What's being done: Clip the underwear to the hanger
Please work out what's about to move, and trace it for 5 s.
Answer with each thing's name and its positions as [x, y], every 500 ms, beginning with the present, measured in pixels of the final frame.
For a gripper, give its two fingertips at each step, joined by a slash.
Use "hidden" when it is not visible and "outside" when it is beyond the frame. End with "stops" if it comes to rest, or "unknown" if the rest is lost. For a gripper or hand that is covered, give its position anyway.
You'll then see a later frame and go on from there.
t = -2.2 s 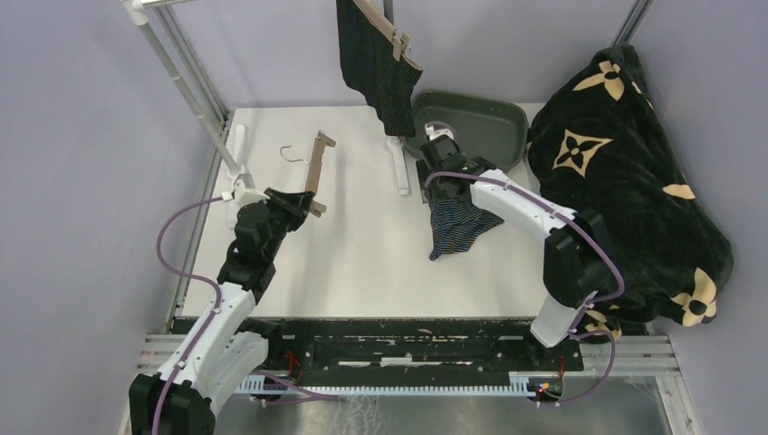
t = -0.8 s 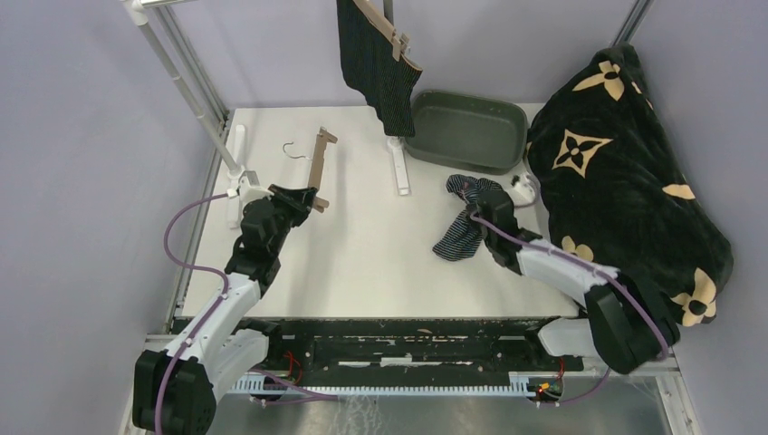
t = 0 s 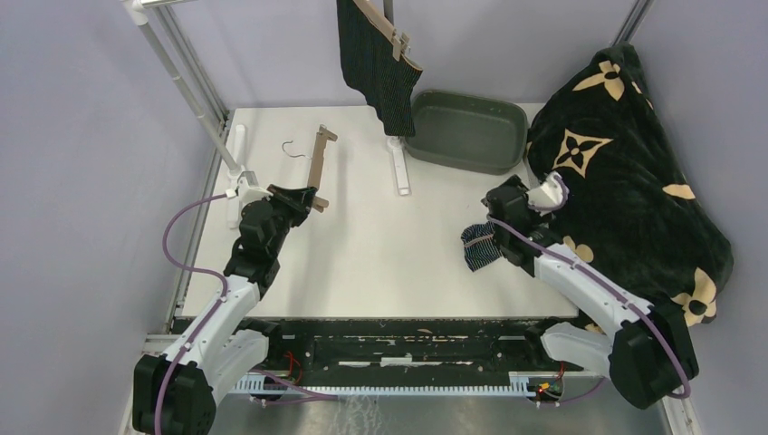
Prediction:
navy striped underwear: [496, 230] [499, 226] [499, 226] [499, 226] [499, 226] [491, 217] [479, 212] [473, 226] [453, 235] [424, 232] [420, 236]
robot's right gripper: [497, 192]/[519, 214] [453, 228]/[482, 229] [462, 256]/[486, 254] [460, 254]/[478, 252] [466, 247]/[469, 247] [459, 232]/[459, 232] [446, 207]/[446, 207] [480, 207]/[480, 207] [423, 221]/[423, 221] [361, 222]/[379, 213] [418, 202]/[444, 197]

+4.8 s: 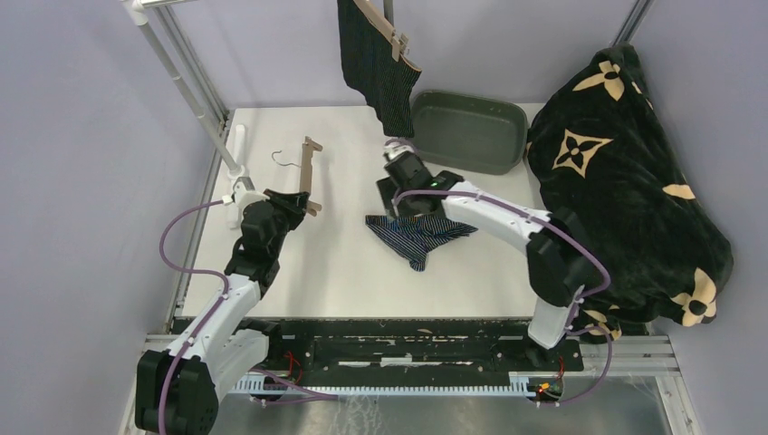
robot's right gripper: [392, 212]/[416, 204] [439, 215]/[465, 211] [456, 223]/[456, 223] [446, 206]/[463, 204] [402, 220]/[425, 217] [390, 215]/[416, 211] [393, 219]/[419, 215] [398, 215]/[425, 211] [402, 226]/[429, 222] [407, 223]/[414, 222] [426, 223]/[426, 223]

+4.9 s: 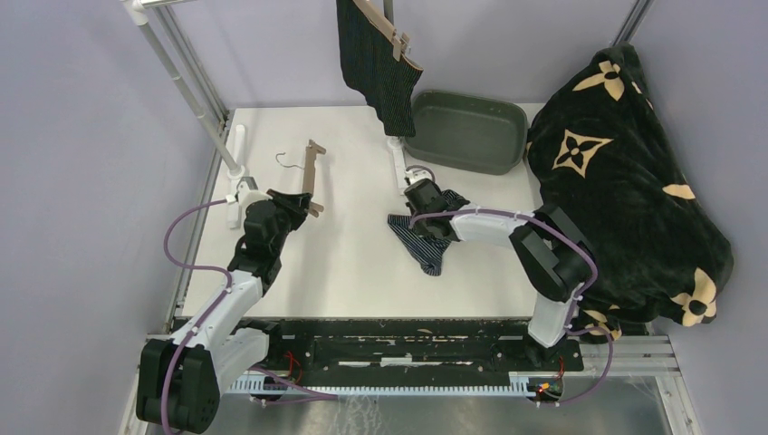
wooden clip hanger: [308, 175] [329, 164] [346, 162] [360, 161] [364, 161] [367, 162] [369, 163] [369, 162] [361, 158] stops
navy striped underwear: [427, 232] [428, 222] [413, 226] [400, 229] [393, 228] [389, 226] [387, 225] [384, 225] stops
robot's left gripper: [306, 196]/[307, 195] [321, 190]/[322, 188] [333, 190]/[334, 189] [341, 189]/[342, 189] stops
robot's right gripper: [423, 224]/[423, 224] [424, 203]/[424, 203] [408, 208]/[408, 208] [391, 214]/[391, 214] [383, 214]/[383, 214] [380, 212]/[380, 212] [377, 209]/[377, 209] [375, 209]/[375, 209] stops

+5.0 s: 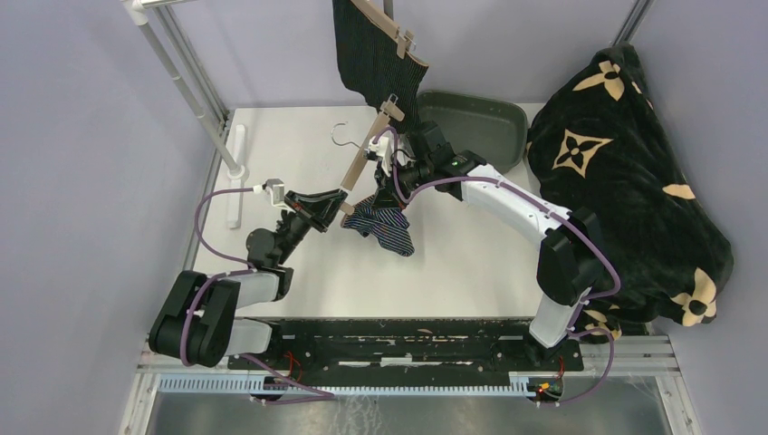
wooden clip hanger: [362, 154] [356, 153] [359, 153] [363, 157] [366, 159] [365, 159] [366, 158] [367, 160] [372, 170] [378, 190] [373, 202]
navy striped underwear: [380, 222] [380, 222] [380, 222] [382, 222] [382, 222] [382, 222] [382, 222] [382, 222] [381, 225] [380, 234] [376, 244]
robot's left gripper: [344, 190]/[345, 191] [340, 188]/[341, 189] [342, 189]/[343, 190] [345, 191]/[346, 192] [348, 193]/[349, 194] [347, 191]/[348, 192] [348, 191]/[350, 191] [348, 191]/[350, 191] [348, 190]/[353, 193] [348, 193]/[353, 195] [345, 210]/[350, 211]
robot's right gripper: [372, 205]/[372, 205] [371, 205]/[371, 205] [371, 204]/[371, 204] [371, 204]/[371, 204] [371, 204]/[371, 204] [371, 204]/[371, 204] [371, 204]/[371, 204] [371, 204]/[371, 204] [371, 204]/[371, 204] [373, 210]/[373, 210] [376, 228]/[379, 223]

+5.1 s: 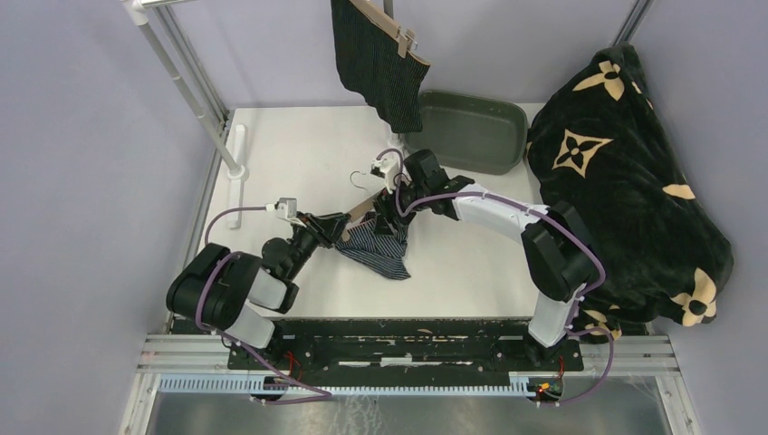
wooden clip hanger: [372, 203] [361, 195] [351, 184] [363, 189] [361, 182] [335, 205] [318, 209] [320, 207] [348, 204] [367, 205] [366, 206]
navy striped underwear: [376, 245] [365, 240] [350, 238] [350, 238] [352, 238] [349, 240] [347, 241] [348, 241] [376, 221] [395, 216] [397, 214]
robot's left gripper: [343, 212]/[348, 213] [329, 210]/[334, 210] [319, 208]/[325, 208] [335, 198]/[340, 198] [332, 193]/[337, 193] [309, 220]/[314, 216] [297, 228]/[301, 224] [299, 229]/[304, 224] [326, 224]/[330, 221] [357, 232]/[361, 230] [353, 234]/[357, 231]
robot's right gripper: [375, 232]/[387, 216] [384, 218]/[407, 203] [374, 225]/[391, 210] [374, 238]/[384, 220] [373, 218]/[391, 204] [363, 207]/[382, 197] [358, 200]/[372, 193] [366, 201]/[366, 201] [413, 150]/[413, 150] [437, 197]/[437, 197] [437, 180]/[437, 180]

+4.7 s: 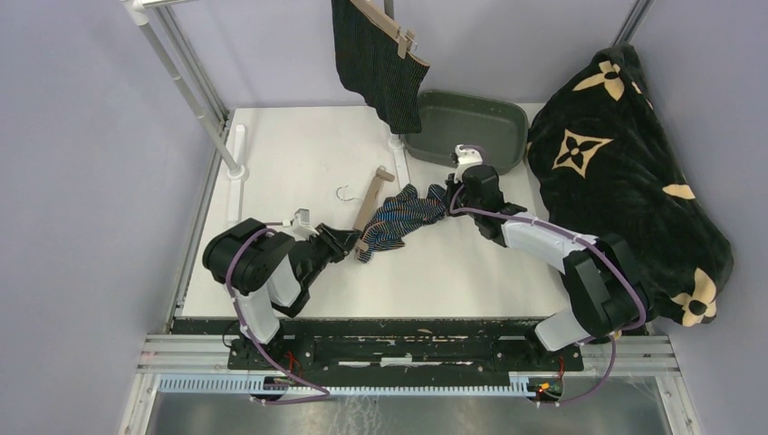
robot's left gripper: [356, 232]/[360, 230] [347, 227]/[353, 223] [323, 216]/[339, 208] [319, 216]/[336, 207] [328, 195]/[344, 186] [332, 189]/[347, 180] [337, 180]/[350, 171] [333, 179]/[347, 169] [316, 181]/[331, 170] [309, 186]/[324, 174] [304, 188]/[319, 176]
robot's right gripper: [443, 198]/[443, 198] [425, 158]/[425, 158] [407, 164]/[422, 160] [423, 182]/[439, 178] [419, 185]/[428, 182] [409, 173]/[419, 167] [381, 175]/[391, 168] [374, 184]/[387, 179] [363, 187]/[391, 184] [360, 191]/[386, 191] [356, 193]/[378, 193]

